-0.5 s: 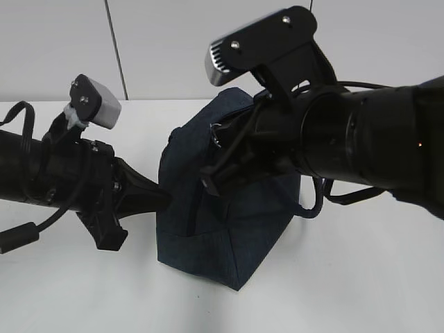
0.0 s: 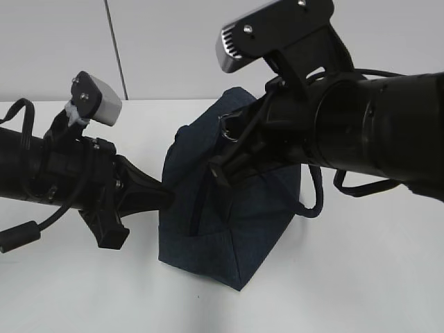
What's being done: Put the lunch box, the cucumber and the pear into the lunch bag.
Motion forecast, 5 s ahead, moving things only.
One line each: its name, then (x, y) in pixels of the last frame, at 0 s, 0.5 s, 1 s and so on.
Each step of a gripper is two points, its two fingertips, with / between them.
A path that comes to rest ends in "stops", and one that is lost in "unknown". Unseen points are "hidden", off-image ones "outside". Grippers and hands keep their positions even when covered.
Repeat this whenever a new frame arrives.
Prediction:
dark blue lunch bag: (232, 188) (232, 188) (231, 189) (230, 188) (228, 187) (230, 188) (234, 193) (236, 200) (238, 200) (238, 197) (237, 196)
robot's left gripper: (173, 202)/(173, 202) (173, 206)/(173, 206) (171, 207)/(171, 207) (170, 204)/(170, 204) (169, 202)/(169, 203) (168, 204)/(168, 204) (166, 208)/(166, 208) (165, 208)/(165, 208) (161, 209)/(164, 216) (141, 200)/(152, 220) (44, 145)/(64, 164)
robot's right gripper: (230, 123)/(231, 123) (243, 106)/(243, 105) (228, 101)/(229, 101) (225, 74)/(226, 74) (223, 65)/(223, 64) (253, 73)/(254, 72) (293, 70)/(293, 69) (310, 107)/(310, 107) (307, 105)/(317, 103) (326, 59)/(361, 54) (360, 157)/(394, 144)

